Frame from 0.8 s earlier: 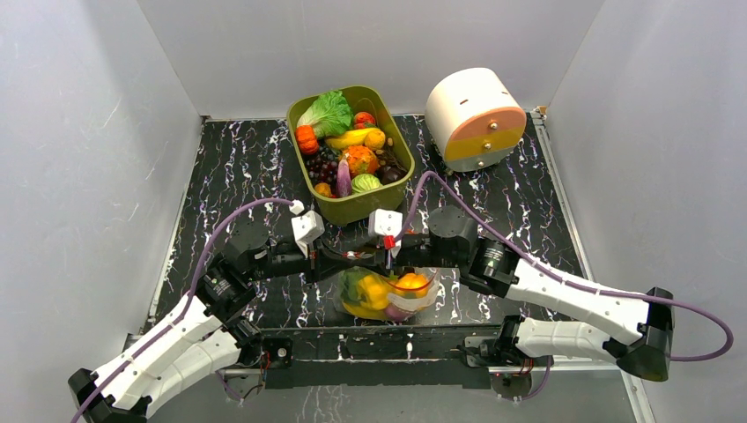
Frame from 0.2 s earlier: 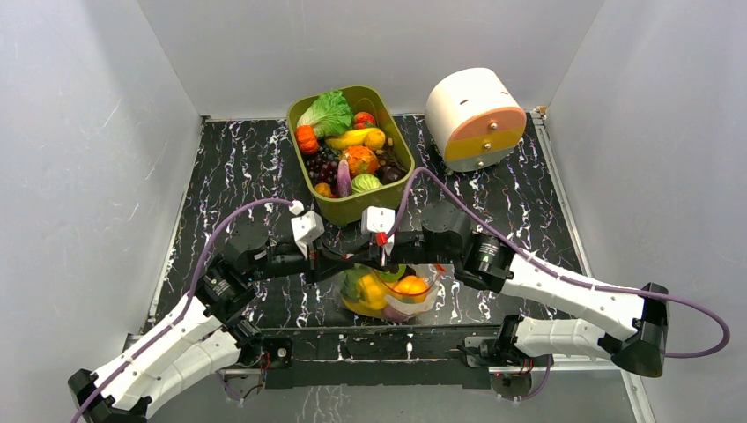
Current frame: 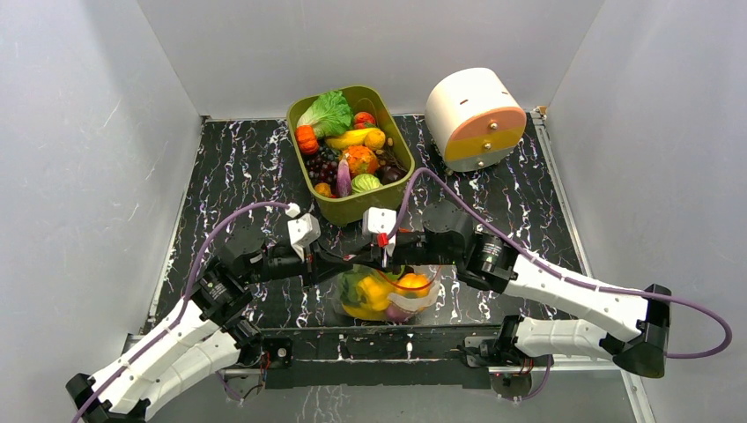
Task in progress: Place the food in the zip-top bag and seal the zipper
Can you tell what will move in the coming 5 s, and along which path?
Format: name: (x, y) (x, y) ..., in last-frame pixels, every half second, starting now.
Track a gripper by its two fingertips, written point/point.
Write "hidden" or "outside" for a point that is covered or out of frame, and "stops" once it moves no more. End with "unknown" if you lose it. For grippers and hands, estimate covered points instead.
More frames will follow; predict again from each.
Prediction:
clear zip-top bag of toy food with red zipper: (386, 292) (386, 292) (387, 293) (387, 292) (381, 291) (381, 293) (381, 293) (379, 292) (375, 287) (371, 283) (370, 281)
robot's left gripper: (352, 263)/(352, 263) (351, 260)/(353, 266) (356, 256)/(359, 266) (354, 261)/(354, 261) (351, 259)/(351, 259) (364, 262)/(365, 269) (358, 263)/(358, 263) (352, 259)/(352, 259) (343, 249)/(343, 249) (338, 247)/(338, 247) (333, 245)/(333, 245)
robot's right gripper: (348, 258)/(348, 256) (352, 260)/(352, 259) (352, 263)/(352, 262) (353, 259)/(353, 258) (365, 258)/(365, 257) (361, 265)/(361, 263) (358, 264)/(359, 262) (361, 261)/(361, 260) (372, 257)/(372, 256) (386, 258)/(386, 257) (397, 259)/(398, 258)

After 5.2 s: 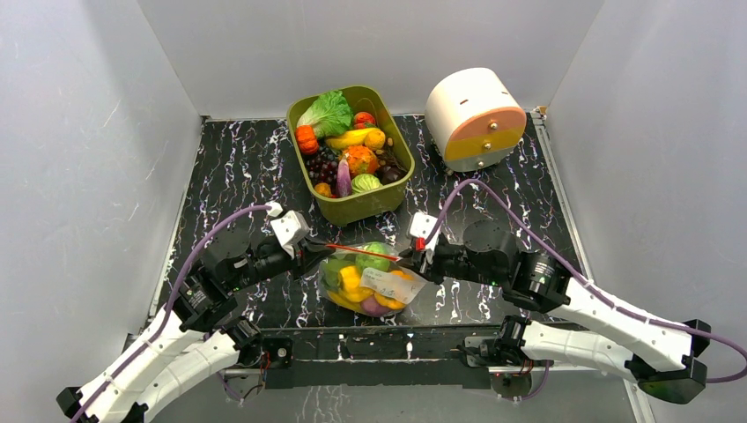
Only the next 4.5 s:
clear zip-top bag of toy food with red zipper: (370, 280) (373, 278) (375, 278) (378, 274) (375, 274) (356, 282) (354, 278) (360, 271) (369, 268) (369, 268)
robot's left gripper: (333, 245)/(333, 245) (331, 244)/(331, 244) (330, 244)/(330, 244) (327, 240)/(327, 240) (324, 240)/(324, 240) (318, 249)/(318, 249) (313, 230)/(334, 249) (292, 216)/(323, 234) (286, 216)/(320, 228) (282, 205)/(316, 215)
robot's right gripper: (397, 259)/(398, 258) (408, 260)/(409, 259) (418, 261)/(419, 259) (437, 257)/(438, 256) (431, 261)/(432, 260) (409, 274)/(410, 273) (408, 255)/(408, 254) (412, 239)/(427, 231) (398, 228)/(431, 213) (411, 216)/(442, 207)

